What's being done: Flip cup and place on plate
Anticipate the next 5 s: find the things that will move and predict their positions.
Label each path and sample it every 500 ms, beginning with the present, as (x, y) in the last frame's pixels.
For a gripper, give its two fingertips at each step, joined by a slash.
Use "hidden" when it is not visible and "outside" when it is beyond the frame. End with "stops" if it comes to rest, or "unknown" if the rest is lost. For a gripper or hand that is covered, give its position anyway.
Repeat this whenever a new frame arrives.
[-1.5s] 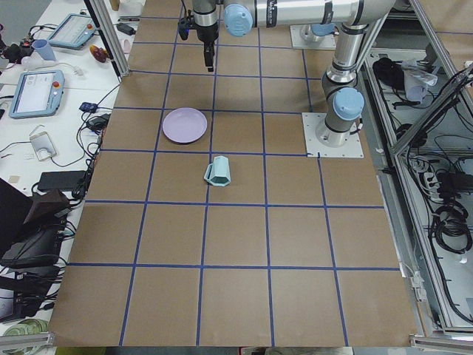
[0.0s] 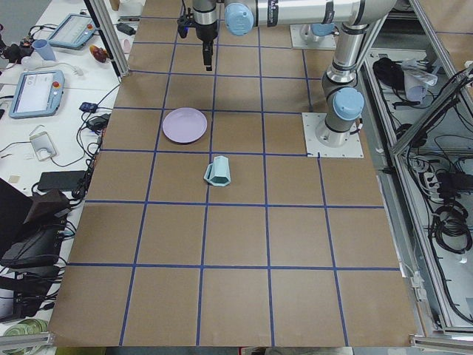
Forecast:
robot's left gripper: (210, 71)/(211, 56) (209, 72)/(210, 57) (207, 81)/(207, 66) (208, 103)/(204, 87) (214, 135)/(211, 115) (221, 159)/(220, 137) (220, 170)/(219, 148) (219, 180)/(219, 158) stops

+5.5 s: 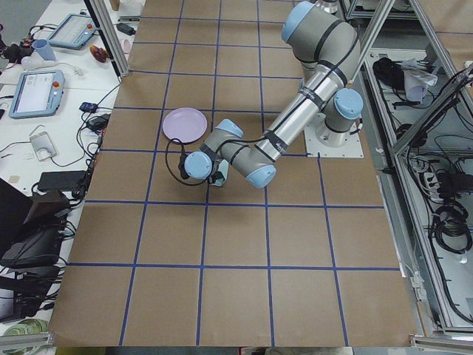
mint green faceted cup: (217, 171) (210, 168) (202, 164) (186, 142) (176, 127) (175, 120) (175, 115) (177, 116) (180, 118) stops
robot's left gripper: (215, 169)/(214, 163) (210, 162)/(210, 161) (201, 153)/(201, 152) (183, 125)/(183, 124) (177, 108)/(177, 107) (177, 105)/(178, 104) (181, 108)/(182, 107) (184, 109)/(184, 109) (181, 110)/(188, 101) (181, 102)/(188, 89) (186, 87)/(189, 73)

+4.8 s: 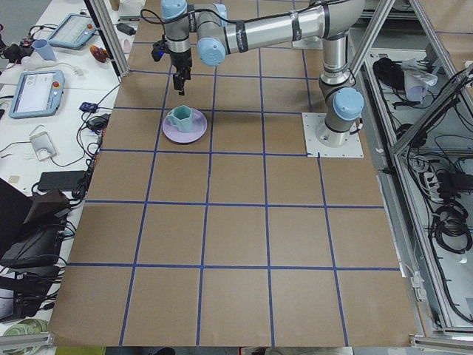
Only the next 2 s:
robot's left gripper: (184, 92)/(189, 77) (190, 80)/(190, 66) (196, 68)/(195, 53) (202, 66)/(202, 51) (203, 67)/(203, 52)

